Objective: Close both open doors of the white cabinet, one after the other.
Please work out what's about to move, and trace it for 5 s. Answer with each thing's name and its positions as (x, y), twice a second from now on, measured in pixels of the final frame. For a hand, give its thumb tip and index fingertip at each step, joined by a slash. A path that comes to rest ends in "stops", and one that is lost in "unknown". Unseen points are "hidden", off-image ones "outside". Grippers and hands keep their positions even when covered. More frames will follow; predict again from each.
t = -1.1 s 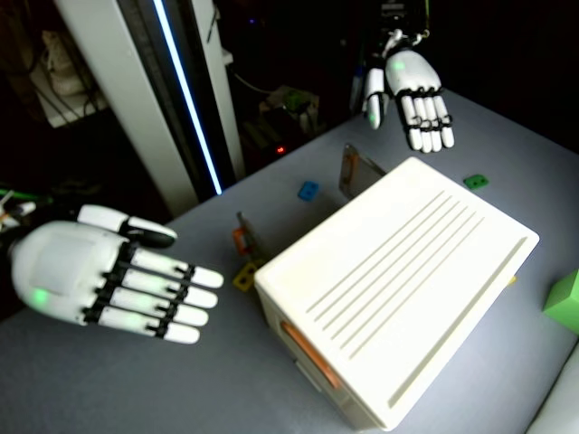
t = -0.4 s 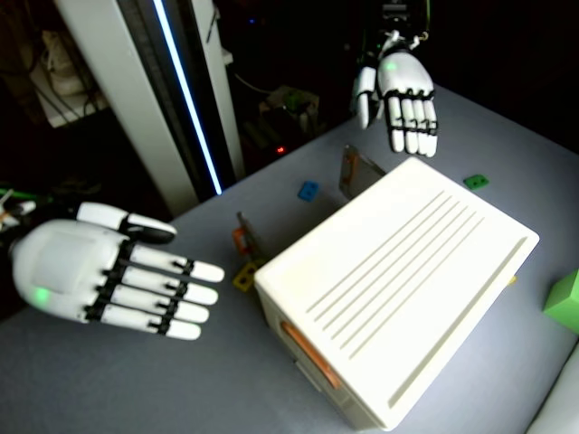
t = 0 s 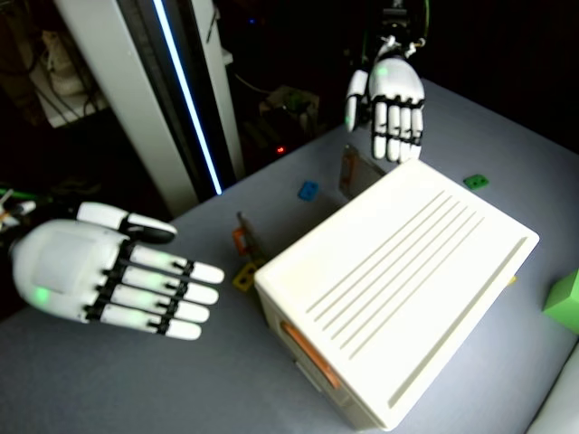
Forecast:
transparent cabinet door with orange handle: (362, 179) (356, 184) (350, 192) (349, 199) (351, 208) hidden hidden hidden hidden hidden hidden
transparent cabinet door with orange handle: (252, 248) (252, 248) (252, 248) (252, 248) (252, 248) (252, 248) (252, 248) (258, 246) (268, 244) (275, 242) hidden
left robot hand: (175, 232)/(223, 276) (175, 235)/(223, 279) (175, 233)/(223, 278) (176, 234)/(223, 278) (176, 233)/(224, 276) (177, 227)/(227, 269) (180, 221)/(231, 260) (190, 212)/(243, 245) (204, 202)/(261, 228) (220, 193)/(279, 214) (233, 188)/(294, 204)
right robot hand: (349, 129)/(378, 157) (338, 131)/(362, 159) (328, 135)/(348, 165) (324, 140)/(339, 170) (319, 146)/(326, 179) (327, 144)/(338, 177) (338, 141)/(356, 171) (353, 133)/(381, 159) (369, 123)/(410, 143) (373, 120)/(416, 140) (373, 120)/(415, 141)

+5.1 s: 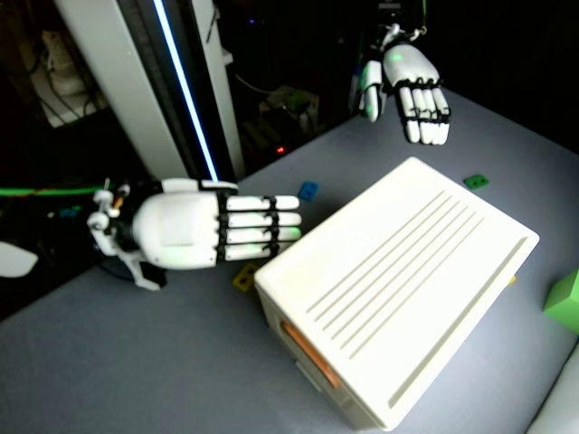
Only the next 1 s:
left robot hand: (236, 187)/(298, 203) (231, 188)/(292, 207) (202, 209)/(261, 244)
right robot hand: (373, 120)/(414, 141) (373, 120)/(414, 140) (384, 122)/(433, 139)

